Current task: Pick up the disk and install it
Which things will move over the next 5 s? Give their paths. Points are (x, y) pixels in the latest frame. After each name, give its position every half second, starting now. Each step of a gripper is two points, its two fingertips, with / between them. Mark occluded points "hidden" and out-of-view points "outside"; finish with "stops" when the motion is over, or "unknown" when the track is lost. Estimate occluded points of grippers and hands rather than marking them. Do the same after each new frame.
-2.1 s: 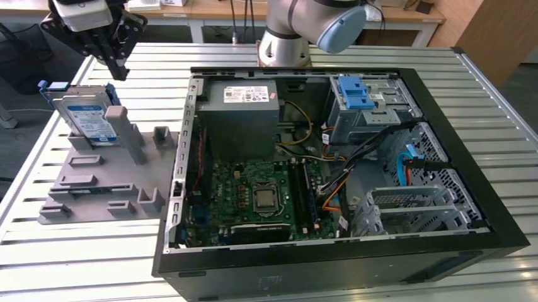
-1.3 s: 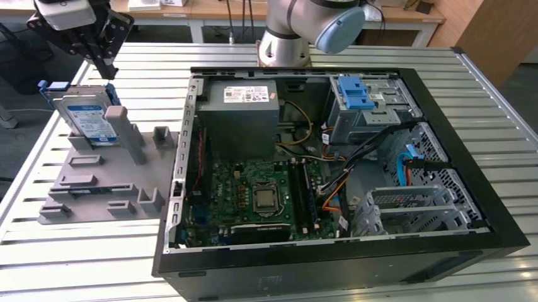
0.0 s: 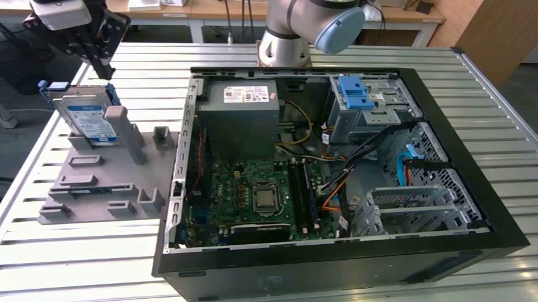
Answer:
gripper: (109, 80)/(109, 80) (105, 80)/(104, 80) (102, 80)/(102, 80) (100, 80)/(100, 80) (98, 80)/(98, 80) (96, 80)/(96, 80) (95, 80)/(95, 80) (94, 80)/(94, 80) (93, 80)/(93, 80) (91, 80)/(91, 80) (86, 80)/(86, 80)

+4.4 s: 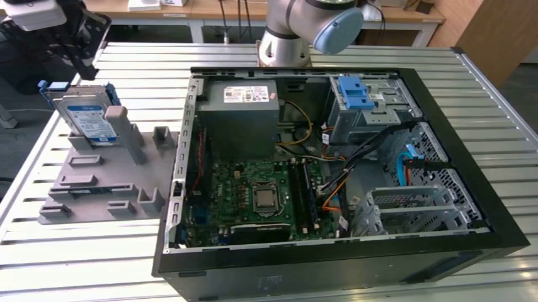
gripper: (92, 80)/(92, 80) (87, 80)/(87, 80) (82, 80)/(81, 79) (74, 79)/(74, 79) (64, 78)/(64, 78) (56, 76)/(56, 76) (51, 75)/(50, 75) stops

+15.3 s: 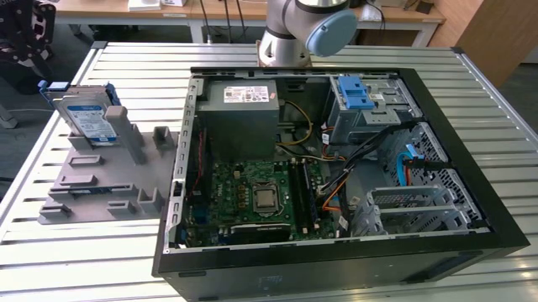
gripper: (47, 78)/(47, 78) (47, 79)/(47, 79) (48, 79)/(47, 79) (48, 79)/(48, 80) (49, 79)/(48, 80) (49, 79)/(48, 80) (53, 77)/(46, 84) (57, 75)/(45, 90) (59, 76)/(46, 93) stops

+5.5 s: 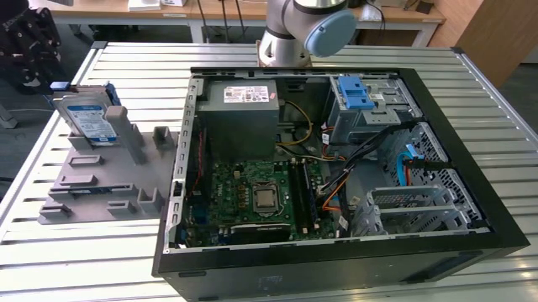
gripper: (62, 81)/(50, 98) (64, 83)/(52, 100) (65, 84)/(52, 101) (65, 84)/(53, 101) (65, 85)/(53, 102) (66, 85)/(53, 102) (66, 86)/(54, 102) (67, 86)/(55, 103) (67, 88)/(57, 105) stops

